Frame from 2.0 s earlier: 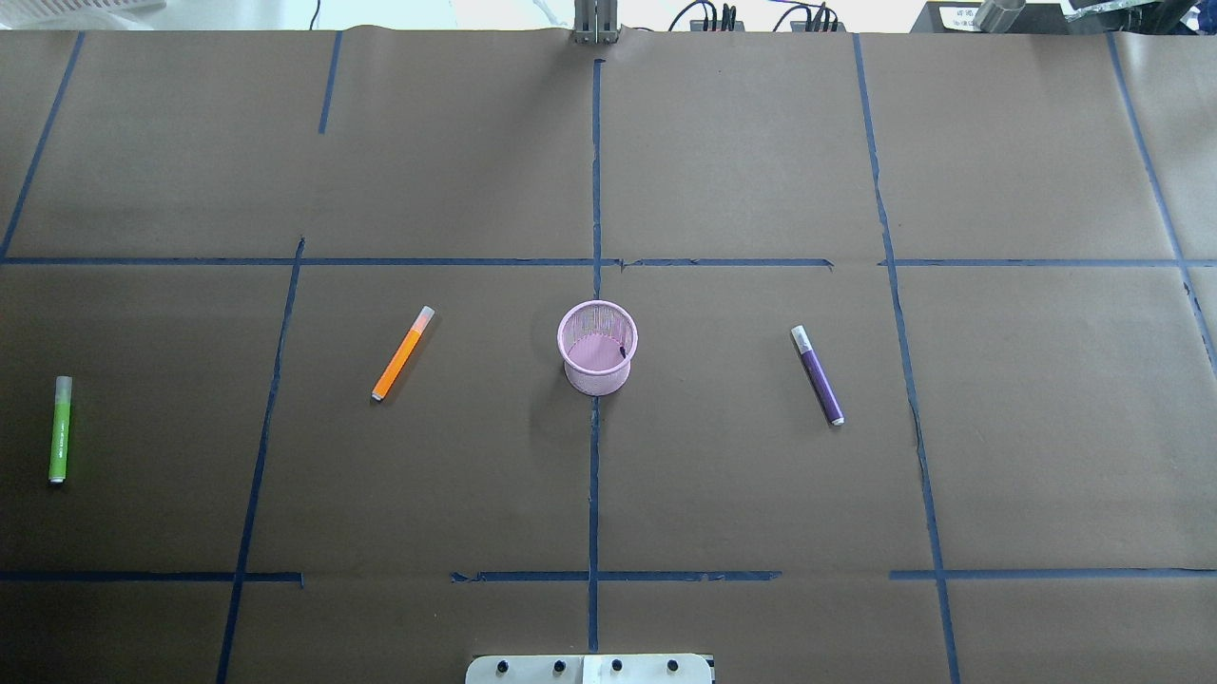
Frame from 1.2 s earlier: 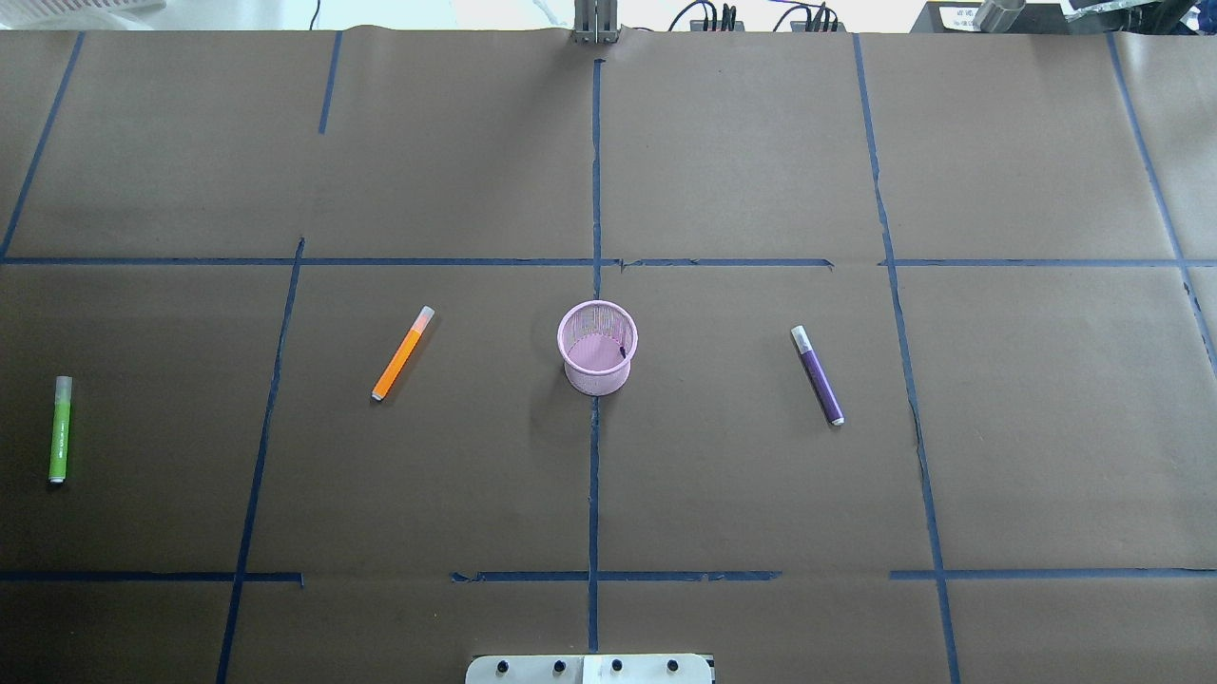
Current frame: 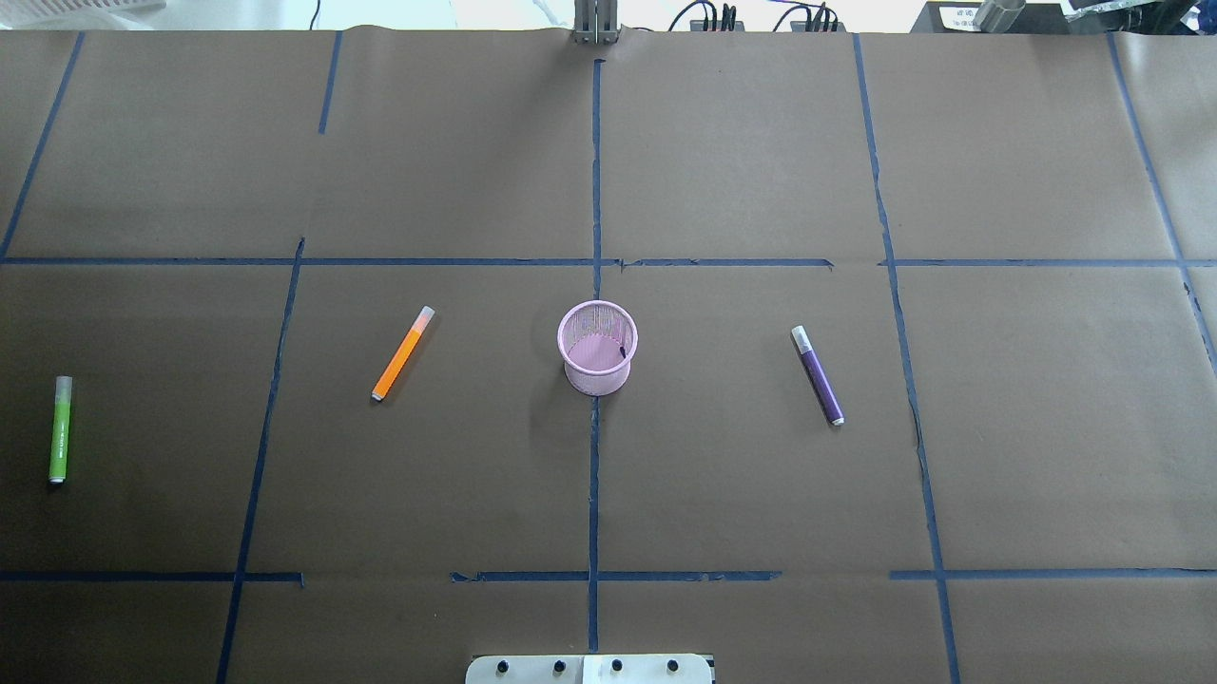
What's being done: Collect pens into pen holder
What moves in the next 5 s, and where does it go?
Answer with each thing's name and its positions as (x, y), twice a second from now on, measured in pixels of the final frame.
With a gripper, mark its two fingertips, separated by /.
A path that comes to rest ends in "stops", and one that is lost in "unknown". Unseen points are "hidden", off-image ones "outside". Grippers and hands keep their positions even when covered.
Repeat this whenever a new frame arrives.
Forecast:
robot's left gripper: outside outside outside/(7, 303) outside/(34, 331) outside/(71, 363) (9, 389)/(82, 386) (18, 395)/(90, 392) (34, 398)/(100, 396) (38, 399)/(100, 398) (47, 401)/(94, 400) (59, 401)/(82, 400)

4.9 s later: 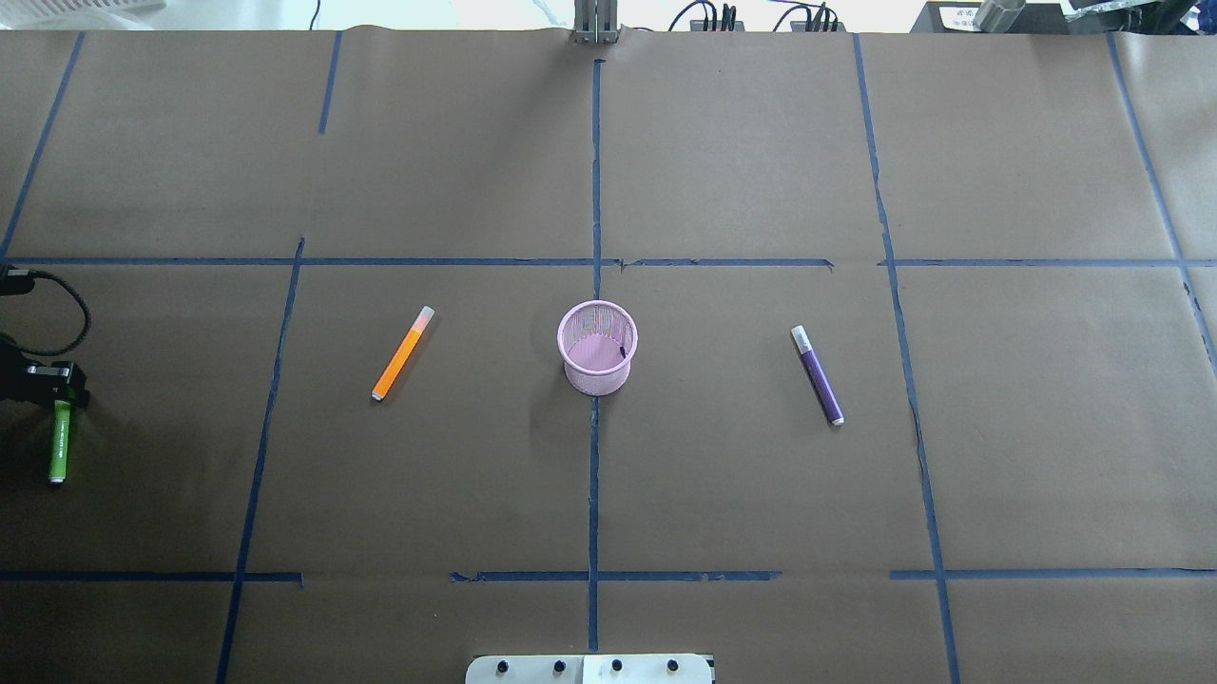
green pen: (61, 429) (57, 431) (100, 390) (221, 295) (385, 224) (511, 216) (573, 244) (592, 266) (597, 288) (599, 311) (604, 333)
robot's left gripper: (55, 401)/(85, 400) (60, 401)/(73, 401) (100, 367)/(113, 368) (225, 246)/(237, 250) (413, 160)/(425, 167) (525, 185)/(536, 195) (589, 207)/(601, 216) (592, 233)/(603, 242) (600, 261)/(611, 270) (601, 285)/(612, 294) (584, 279)/(622, 311)

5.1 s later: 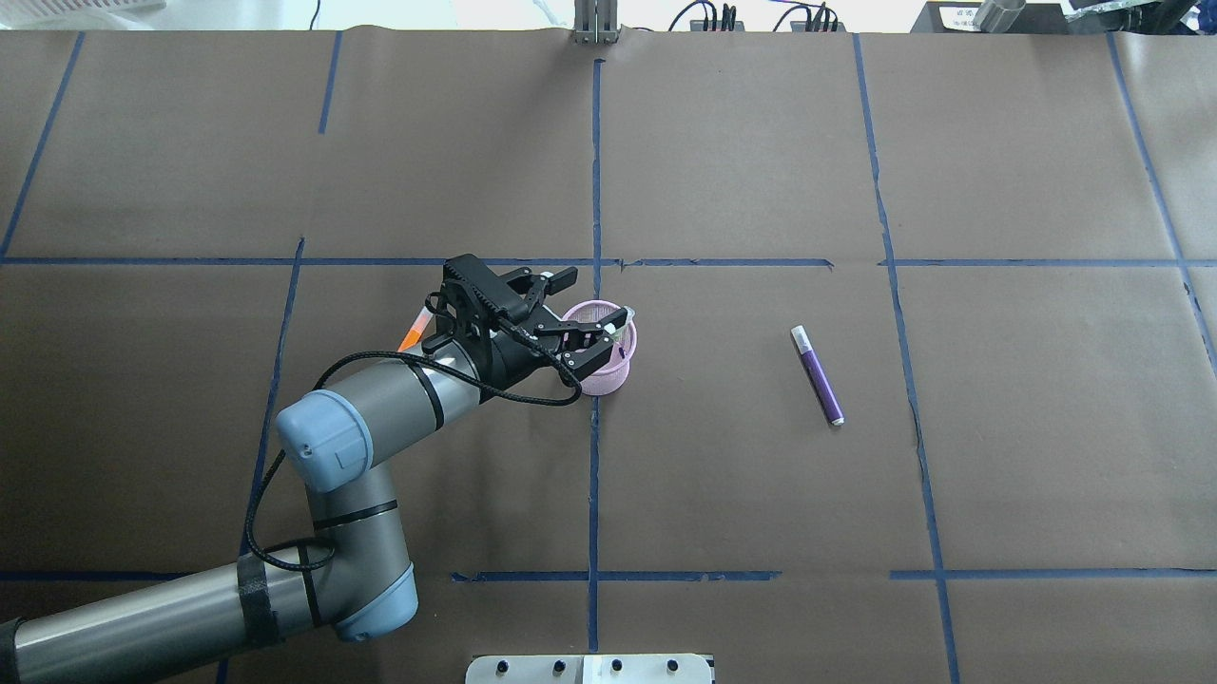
robot's left gripper: (582, 276)/(623, 310) (565, 231)/(624, 277) (523, 186)/(587, 227) (438, 170)/(501, 203) (386, 179)/(450, 210) (383, 179)/(447, 210) (378, 180)/(442, 211) (373, 181)/(438, 213) stops

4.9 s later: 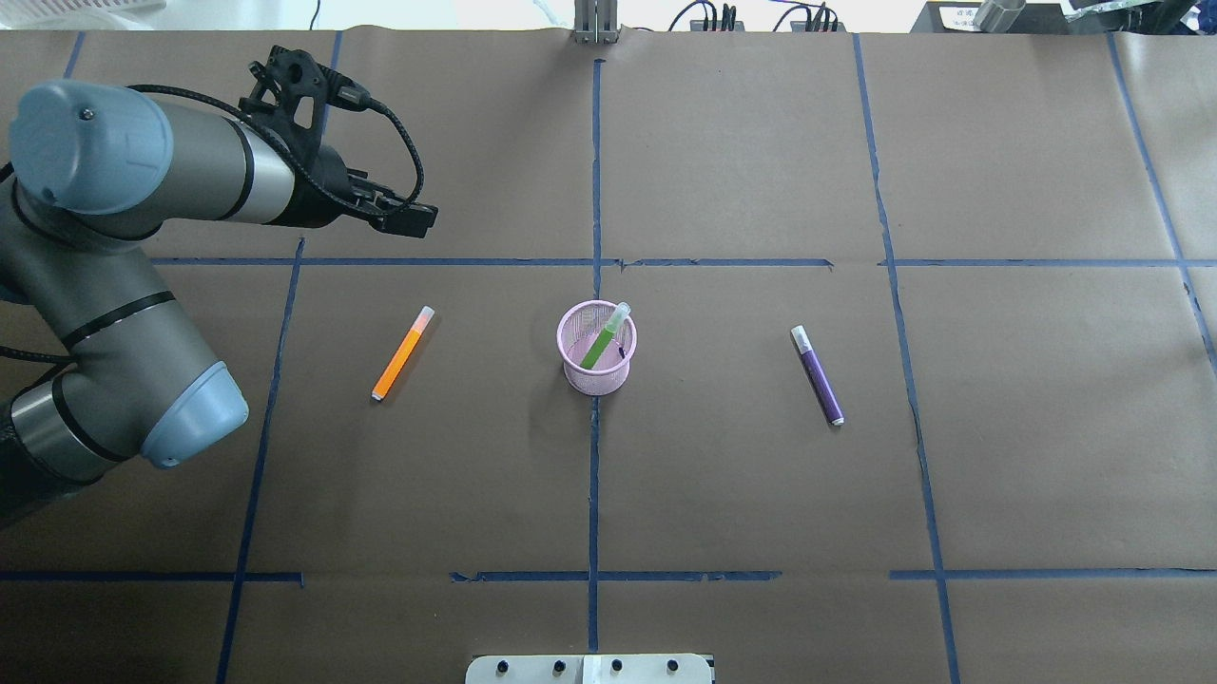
yellow pen: hidden hidden hidden hidden (1160, 70) (1014, 90) (770, 122) (639, 223) (612, 260) (590, 272) (585, 303)
robot's left gripper: (369, 184)/(432, 216) (368, 184)/(432, 217) (368, 184)/(432, 217) (369, 184)/(432, 217) (368, 191)/(431, 223) (363, 203)/(425, 234) (354, 219)/(415, 249) (348, 227)/(407, 258) stops
robot's right gripper: outside outside outside outside (1191, 71)/(1200, 69) (1012, 5)/(1023, 4) (765, 67)/(778, 67) (628, 193)/(643, 191) (604, 228)/(618, 225) (582, 242)/(596, 239) (583, 274)/(597, 271)

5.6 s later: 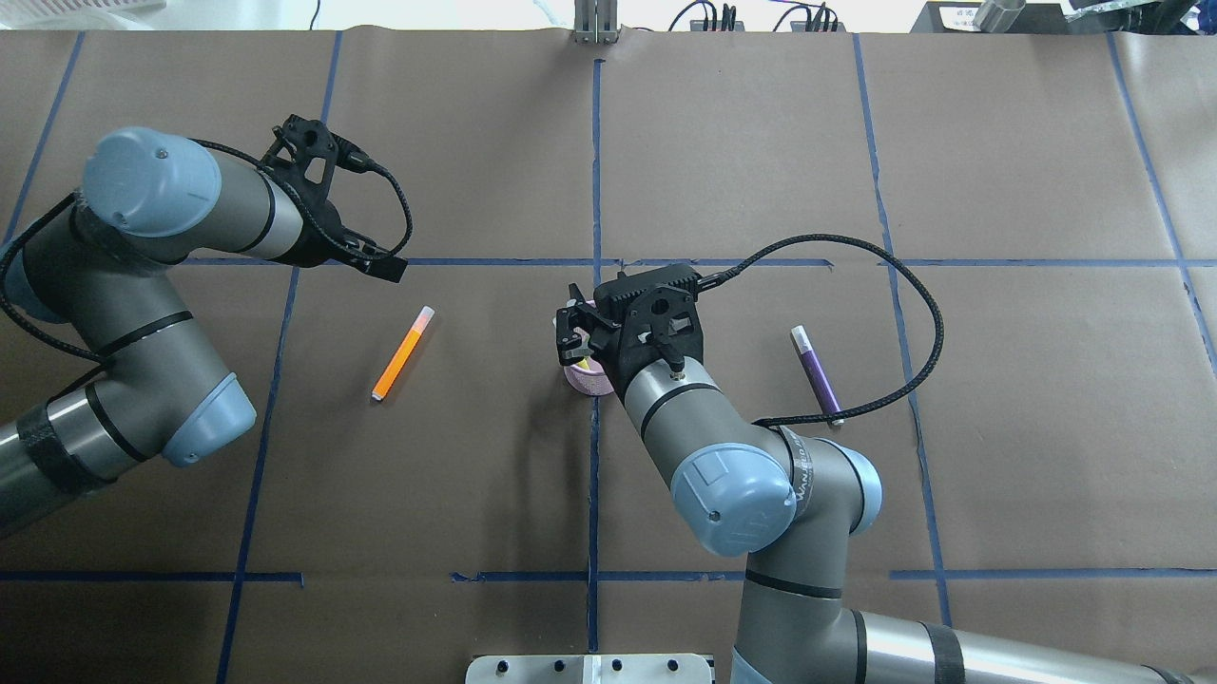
orange pen: (403, 353) (403, 353) (403, 353) (403, 353) (403, 353) (403, 353) (403, 353) (403, 353) (403, 353) (411, 355) (426, 331)
robot's left gripper: (345, 236)/(403, 267) (351, 238)/(408, 269) (368, 252)/(427, 282) (389, 287)/(447, 317) (390, 301)/(447, 330) (396, 309)/(450, 337) (403, 318)/(446, 340) (403, 321)/(441, 341) (409, 328)/(435, 342) (421, 339)/(431, 344) (432, 309)/(443, 314)
robot's right gripper: (575, 290)/(616, 279) (548, 285)/(626, 266) (598, 248)/(676, 237) (723, 247)/(804, 246) (754, 258)/(835, 260) (755, 258)/(835, 262) (754, 258)/(835, 261) (753, 258)/(834, 261) (753, 256)/(834, 258) (752, 253)/(834, 256) (762, 258)/(843, 262)

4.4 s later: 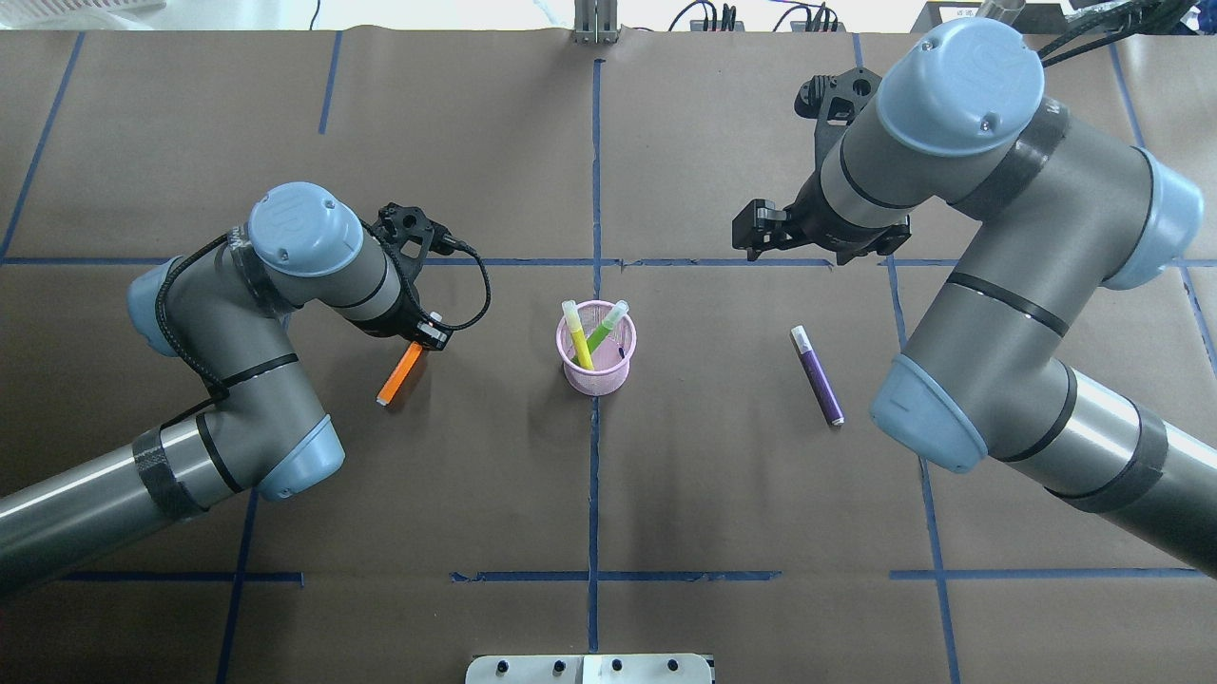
orange pen: (409, 357) (422, 344) (442, 273) (475, 227) (538, 246) (610, 288) (606, 287) (600, 294) (594, 316) (591, 332) (591, 337)
robot's left gripper: (420, 338)/(430, 343) (431, 322)/(442, 327) (447, 239)/(459, 245) (475, 183)/(487, 190) (544, 224)/(555, 232) (611, 260)/(622, 267) (612, 260)/(623, 267) (599, 266)/(610, 272) (593, 276)/(620, 293) (568, 249)/(626, 284) (526, 164)/(585, 197)
robot's right gripper: (752, 254)/(834, 257) (759, 256)/(840, 259) (774, 267)/(855, 271) (793, 295)/(873, 300) (810, 315)/(889, 319) (819, 322)/(897, 323) stops

